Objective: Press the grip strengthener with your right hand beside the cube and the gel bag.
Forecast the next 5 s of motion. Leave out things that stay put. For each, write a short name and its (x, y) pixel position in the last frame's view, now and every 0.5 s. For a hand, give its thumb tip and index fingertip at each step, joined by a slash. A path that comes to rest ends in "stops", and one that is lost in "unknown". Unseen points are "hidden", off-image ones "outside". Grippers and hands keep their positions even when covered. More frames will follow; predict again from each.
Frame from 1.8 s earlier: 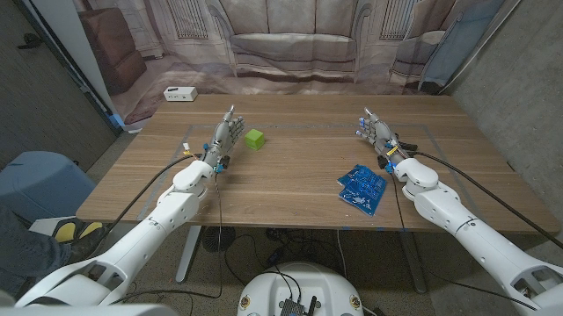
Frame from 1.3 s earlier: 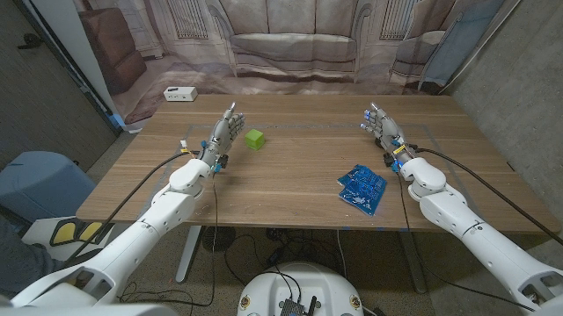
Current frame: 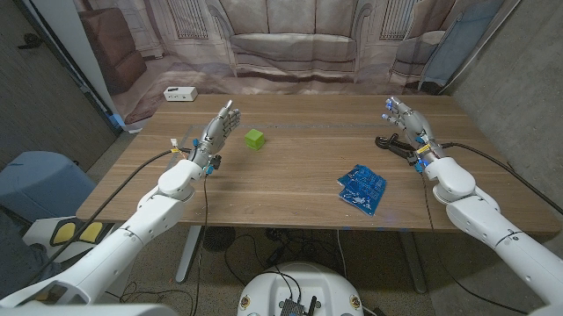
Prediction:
left robot hand: (230, 100)/(238, 110) (233, 99)/(239, 110) (238, 97)/(244, 108) (242, 96)/(247, 107) stops
right robot hand: (391, 97)/(387, 102) (398, 97)/(395, 101) (405, 97)/(402, 99) (410, 98)/(409, 100) (411, 102)/(415, 98) (409, 105)/(419, 98) (407, 108)/(420, 98) (406, 110)/(423, 97) (404, 113)/(423, 97) (403, 115)/(422, 99) (402, 119)/(418, 102)

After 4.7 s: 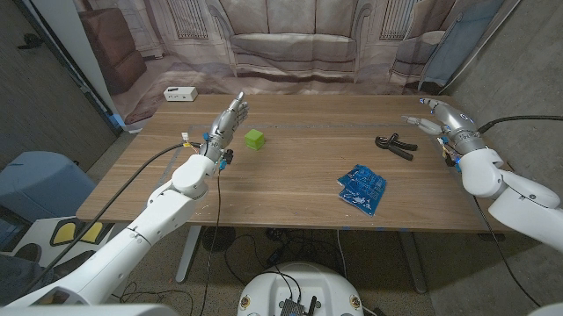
right robot hand: (403, 117)/(421, 100) (401, 121)/(416, 103) (400, 125)/(412, 106) (399, 128)/(410, 111) (396, 133)/(409, 114) (393, 137)/(408, 117) (392, 141)/(408, 120) (392, 145)/(408, 124) (392, 150)/(408, 128) (393, 154)/(408, 132) (394, 155)/(407, 135)

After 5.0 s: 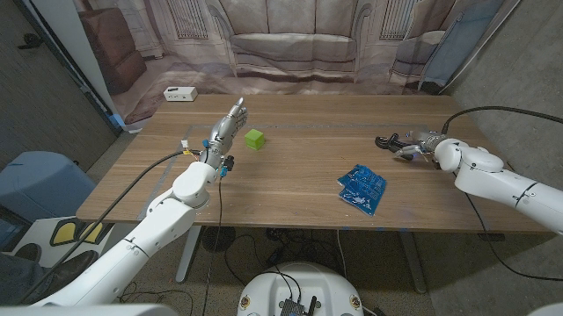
robot's right hand: (399, 143) (400, 145) (402, 146) (401, 148) (401, 152) (402, 158) (403, 164) (404, 164) (404, 165) (403, 161) (405, 150)

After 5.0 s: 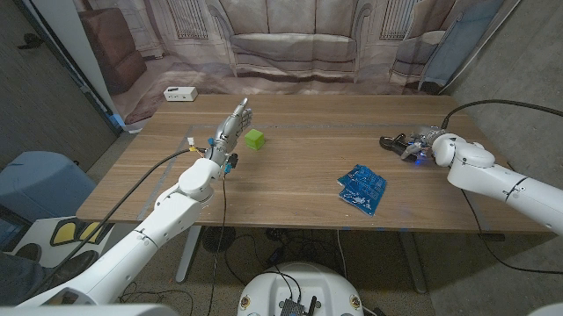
black grip strengthener: (399, 147) (401, 137) (401, 123) (401, 117) (400, 112) (400, 108) (399, 107) (399, 107) (398, 107) (398, 109) (400, 111)
right robot hand: (402, 158)/(410, 141) (403, 148)/(413, 132) (403, 137)/(413, 119) (403, 132)/(413, 113) (403, 127)/(412, 109) (403, 123)/(412, 104) (402, 122)/(411, 104) (401, 122)/(411, 104) stops

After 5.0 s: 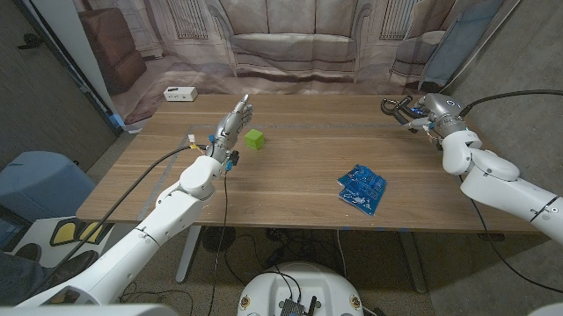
black grip strengthener: (400, 111) (402, 112) (401, 116) (399, 121) (398, 127) (396, 133) (396, 137) (397, 141) stops
right robot hand: (402, 126)/(412, 109) (403, 129)/(413, 110) (402, 132)/(412, 114) (401, 136)/(411, 118) (399, 141)/(409, 124) (397, 145)/(408, 129) (397, 149)/(407, 133) (397, 152)/(407, 136) stops

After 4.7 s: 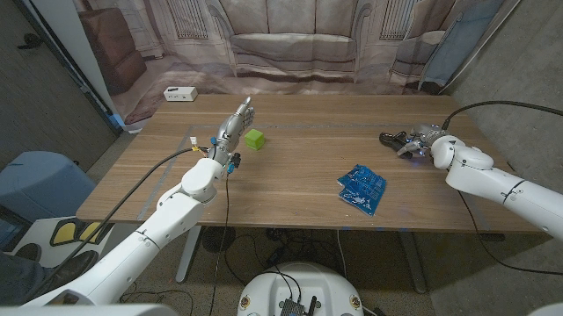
right robot hand: (398, 154)/(408, 138) (398, 156)/(409, 139) (398, 157)/(409, 140) (398, 156)/(410, 140) (397, 154)/(411, 137) (395, 150)/(412, 134) (395, 139)/(413, 126) (391, 127)/(408, 118) (383, 114)/(395, 110) (377, 105)/(382, 105) (375, 101)/(372, 104)

